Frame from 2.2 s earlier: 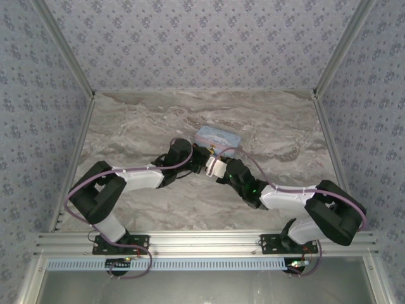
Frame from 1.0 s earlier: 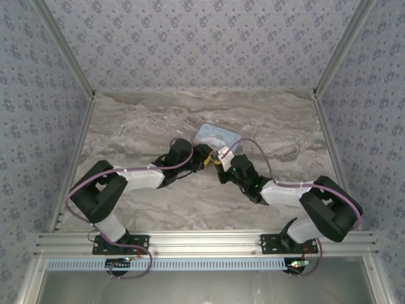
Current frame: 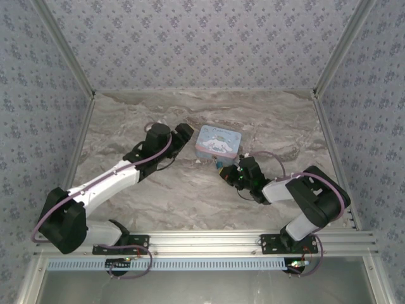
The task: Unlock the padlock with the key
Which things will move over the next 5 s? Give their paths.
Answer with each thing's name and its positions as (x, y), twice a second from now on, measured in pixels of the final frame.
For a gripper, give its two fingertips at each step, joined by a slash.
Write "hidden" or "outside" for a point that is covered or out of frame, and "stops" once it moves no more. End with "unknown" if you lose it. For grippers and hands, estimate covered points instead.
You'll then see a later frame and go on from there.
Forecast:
light blue cartoon tin box: (218, 144) (218, 144) (217, 144) (215, 145) (210, 150) stops
small blue padlock: (218, 163) (217, 165) (217, 165) (216, 165) (214, 172) stops
small silver key: (220, 170) (218, 171) (216, 172) (216, 172) (211, 178) stops
robot's left gripper: (182, 142)/(190, 130) (176, 129)/(190, 120) (192, 142)/(205, 136) (191, 149)/(202, 144) (187, 160)/(198, 154) stops
robot's right gripper: (220, 172)/(221, 172) (228, 165)/(238, 173) (232, 148)/(244, 156) (225, 141)/(236, 147) (234, 136)/(244, 141) (228, 165)/(237, 165) (214, 168)/(222, 169) (211, 166)/(217, 167) (210, 164)/(215, 165) (211, 164)/(214, 165) (213, 166)/(214, 166)

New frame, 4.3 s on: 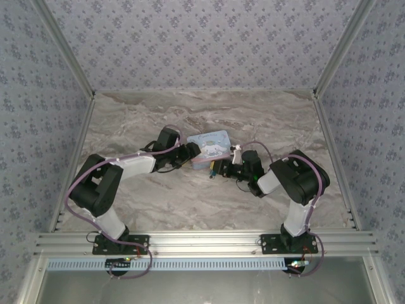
small blue padlock: (213, 172) (214, 171) (215, 170) (218, 168) (225, 167) (232, 171) (235, 199) stops
small silver key: (211, 177) (211, 176) (212, 175) (215, 174) (222, 172) (229, 176) (234, 207) (230, 205) stops
robot's left gripper: (189, 160)/(199, 153) (189, 160)/(199, 153) (188, 160)/(198, 153) (188, 161)/(199, 154) (187, 162)/(198, 154) (163, 147)/(179, 136) (150, 153)/(167, 141) (143, 154)/(160, 141) (112, 155)/(134, 146) (103, 160)/(126, 153) (112, 153)/(135, 151)
robot's right gripper: (211, 164)/(214, 165) (213, 166)/(214, 166) (215, 166)/(215, 166) (221, 162)/(221, 162) (229, 156)/(230, 156) (235, 163)/(236, 163) (235, 194)/(236, 194) (239, 175)/(247, 176) (270, 149)/(292, 153) (272, 151)/(294, 154) (268, 145)/(289, 146)

